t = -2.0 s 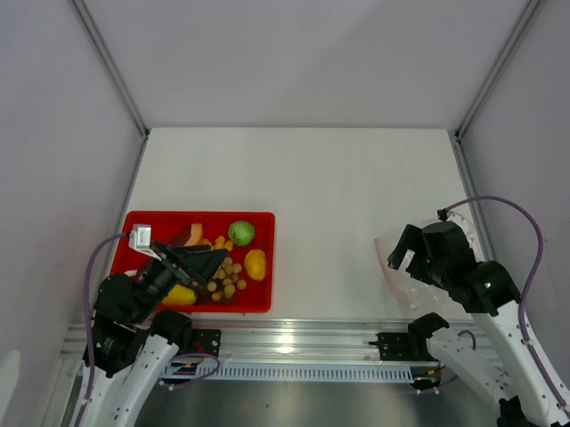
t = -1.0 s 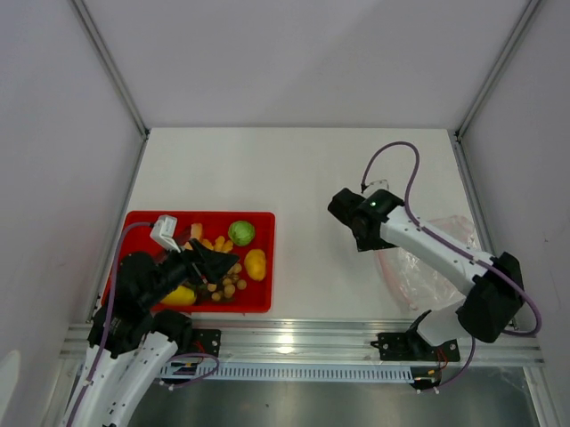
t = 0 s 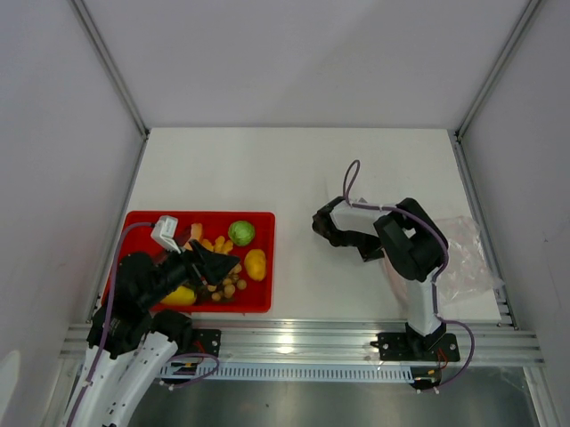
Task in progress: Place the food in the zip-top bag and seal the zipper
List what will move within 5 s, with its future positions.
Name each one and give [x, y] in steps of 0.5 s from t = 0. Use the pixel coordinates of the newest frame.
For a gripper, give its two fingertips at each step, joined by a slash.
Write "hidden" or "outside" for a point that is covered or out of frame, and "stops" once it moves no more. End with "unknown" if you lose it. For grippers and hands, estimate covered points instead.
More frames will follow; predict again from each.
clear zip-top bag: [440, 263] [442, 263] [442, 262] [411, 251] [381, 240] [378, 239] [376, 238] stops
slab of toy bacon: [173, 254] [173, 254] [173, 254] [173, 254] [173, 254] [173, 254] [173, 254] [172, 251] [171, 245] [169, 243] [173, 247]
robot's left gripper: [219, 256]/[239, 257] [221, 256]/[240, 257] [219, 257]/[239, 258] [199, 240]/[227, 233] [175, 245]/[200, 224] [160, 261]/[175, 232] [176, 275]/[183, 246] [178, 269]/[180, 241] [172, 260]/[174, 244] [169, 248]/[169, 247] [170, 260]/[175, 239]
robot's right gripper: [388, 253]/[404, 241] [394, 250]/[404, 241] [397, 240]/[397, 240] [364, 220]/[364, 220] [353, 222]/[353, 222] [350, 227]/[350, 227] [351, 228]/[351, 228] [350, 230]/[350, 230] stops

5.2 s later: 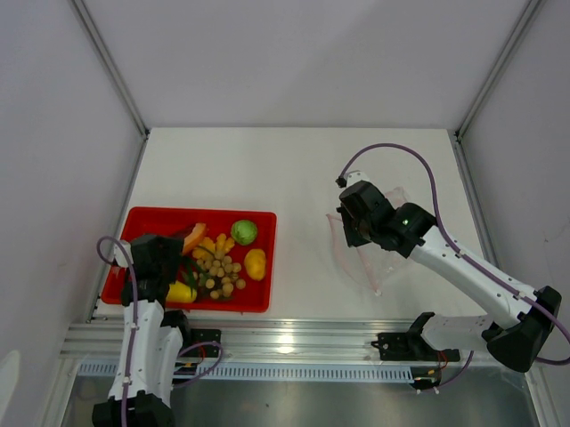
clear zip-top bag: [373, 239] [372, 240] [370, 240] [369, 240] [367, 239] [361, 235] [343, 234] [326, 231] [327, 225] [339, 222] [356, 223]
slab of toy bacon: [175, 248] [174, 246] [171, 242] [168, 234] [180, 208] [243, 192] [276, 195] [289, 204] [307, 227] [325, 238] [339, 236]
green toy cabbage: [244, 232] [244, 232] [245, 232] [248, 232] [256, 234] stops
robot's left gripper: [175, 264]/[180, 241] [174, 260]/[178, 240] [174, 245]/[174, 245] [168, 238]/[168, 238] [181, 214]/[181, 214] [249, 204]/[249, 204] [279, 211]/[279, 211] [298, 216]/[298, 216] [285, 207]/[314, 223] [267, 206]/[295, 219] [238, 197]/[265, 199]
robot's right gripper: [349, 234]/[349, 234] [349, 234]/[349, 234] [347, 235]/[347, 235] [346, 233]/[346, 233] [342, 220]/[342, 220] [335, 213]/[335, 213] [319, 208]/[319, 208] [317, 196]/[317, 196] [329, 189]/[329, 189] [336, 195]/[336, 195] [377, 206]/[377, 206]

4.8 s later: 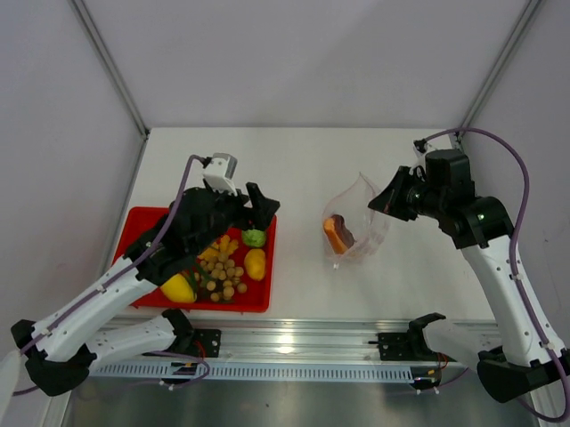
clear zip-top bag: [355, 222] [361, 225] [393, 219] [395, 240] [395, 238] [395, 238] [394, 238] [390, 238] [370, 234] [364, 233] [365, 234]
slab of toy bacon: [338, 234] [346, 238] [383, 235] [397, 256] [397, 256] [397, 256] [395, 256] [391, 256] [365, 254] [356, 254] [358, 254]
green toy cabbage: [254, 236] [254, 236] [254, 236] [254, 236] [254, 236] [256, 235] [260, 231] [268, 222] [326, 242] [343, 238] [370, 241]
robot's left gripper: [250, 197]/[278, 202] [233, 206]/[258, 202] [245, 221]/[269, 218] [243, 227]/[268, 221] [237, 234]/[260, 224] [245, 236]/[264, 228] [242, 239]/[260, 231] [257, 221]/[274, 220] [316, 237]/[332, 243] [331, 232]/[349, 237] [319, 231]/[343, 240]
robot's right gripper: [370, 204]/[370, 204] [381, 205]/[381, 205] [402, 193]/[402, 193] [379, 213]/[379, 213] [379, 212]/[379, 212] [378, 212]/[378, 212] [378, 212]/[378, 212] [373, 212]/[373, 212] [354, 210]/[354, 210] stops

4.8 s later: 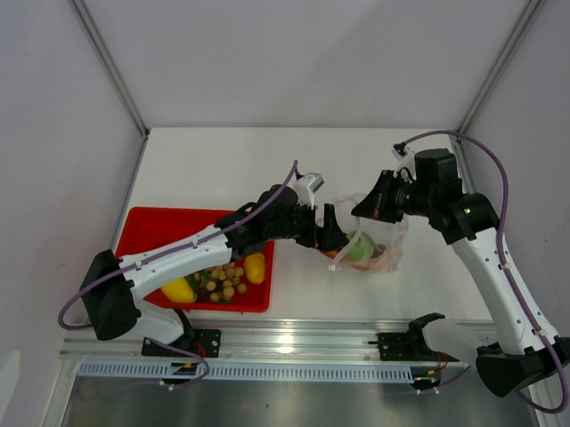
clear zip-top bag: [364, 233] [365, 236] [370, 238] [372, 239] [372, 240] [372, 240] [372, 240] [373, 240] [370, 240] [358, 240] [339, 236]
slab of toy bacon: [356, 254] [360, 254] [366, 256] [369, 258] [370, 259] [370, 259] [371, 259] [372, 259] [369, 260] [354, 260] [337, 254]
green toy cabbage: [359, 246] [388, 232] [396, 232] [398, 231] [400, 231] [400, 230] [400, 230] [401, 230] [396, 231] [381, 233] [356, 235]
bunch of tan longan fruit: [221, 278] [221, 278] [221, 278] [221, 278] [222, 278] [226, 272] [229, 251] [253, 233] [282, 214] [309, 232] [323, 242]
robot's left gripper: [325, 234]/[348, 241] [284, 222]/[309, 231] [219, 232]/[247, 224] [210, 270]/[233, 250] [212, 281]/[234, 262] [230, 266]/[233, 263] [228, 245]/[231, 242] [240, 234]/[244, 232] [270, 211]/[271, 211] [293, 230]/[290, 232] [313, 237]/[311, 238]
robot's right gripper: [353, 211]/[353, 211] [356, 211]/[356, 211] [358, 214]/[358, 214] [359, 215]/[359, 215] [358, 217]/[358, 217] [358, 217]/[358, 217] [358, 217]/[358, 217] [358, 217]/[358, 217] [353, 219]/[353, 219] [342, 216]/[342, 216] [335, 209]/[335, 209]

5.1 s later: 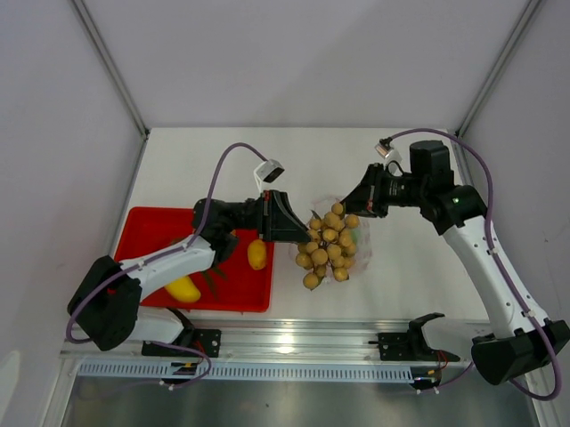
clear zip-top bag: [334, 235] [331, 230] [333, 227] [343, 226] [344, 232] [342, 223] [347, 222] [357, 226] [367, 231] [371, 234] [369, 236]
slab of toy bacon: [331, 253] [330, 249] [331, 244] [340, 243] [342, 253] [339, 242] [345, 240] [355, 245] [366, 250] [369, 253] [366, 256]
green toy cabbage: [348, 236] [334, 218] [341, 224] hidden [366, 230] [365, 223] [370, 221] [379, 222] [388, 223] [392, 225] [390, 229]
bunch of tan longan fruit: [327, 245] [327, 250] [326, 240] [322, 235] [324, 231] [326, 223] [331, 223] [338, 229] [344, 235] [344, 240] [342, 241]
robot's left gripper: [315, 238]/[313, 238] [318, 245]/[317, 245] [321, 231]/[322, 231] [318, 225]/[321, 225] [320, 224]/[324, 225] [317, 217]/[322, 218] [325, 209]/[330, 210] [311, 216]/[338, 227] [284, 205]/[313, 218] [263, 196]/[295, 208] [264, 220]/[288, 228]
robot's right gripper: [336, 208]/[336, 208] [336, 205]/[336, 205] [338, 204]/[338, 204] [336, 208]/[336, 208] [340, 208]/[340, 208] [344, 208]/[344, 208] [351, 200]/[351, 200] [359, 199]/[359, 199] [363, 206]/[363, 206] [369, 216]/[369, 216] [368, 211]/[368, 211]

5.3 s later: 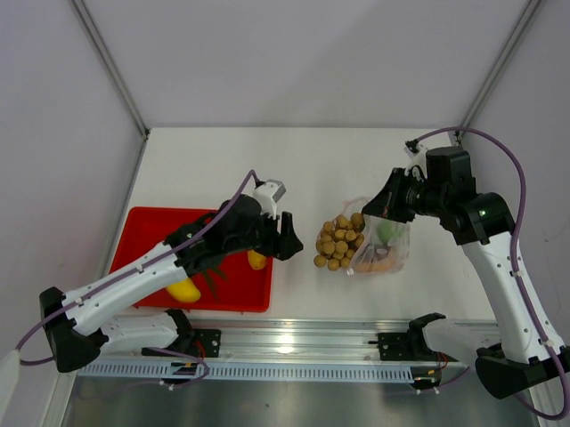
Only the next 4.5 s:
clear zip-top bag: [368, 238] [363, 238] [361, 238] [362, 239] [363, 239] [362, 236] [359, 234] [360, 225] [365, 217] [367, 238]
slab of toy bacon: [364, 258] [360, 259] [358, 260] [359, 260] [360, 261] [356, 260] [351, 259] [350, 247] [353, 245] [358, 265]
bunch of tan longan fruit: [340, 241] [339, 242] [338, 239] [339, 239] [339, 240] [349, 236] [357, 234] [361, 224] [363, 220] [367, 237]
robot's left gripper: [284, 239]/[302, 246] [302, 255]/[311, 258] [311, 248]/[316, 249] [315, 245]/[324, 247] [319, 244]/[321, 245] [323, 237]/[323, 237] [335, 234]/[335, 234] [339, 230]/[339, 230] [337, 242]/[337, 242] [326, 247]/[331, 249]
robot's right gripper: [364, 209]/[364, 209] [361, 209]/[361, 209] [360, 209]/[360, 209] [360, 210]/[360, 210] [360, 210]/[360, 210] [360, 211]/[360, 211] [378, 202]/[378, 202] [389, 181]/[389, 181] [382, 195]/[382, 195] [389, 206]/[389, 206]

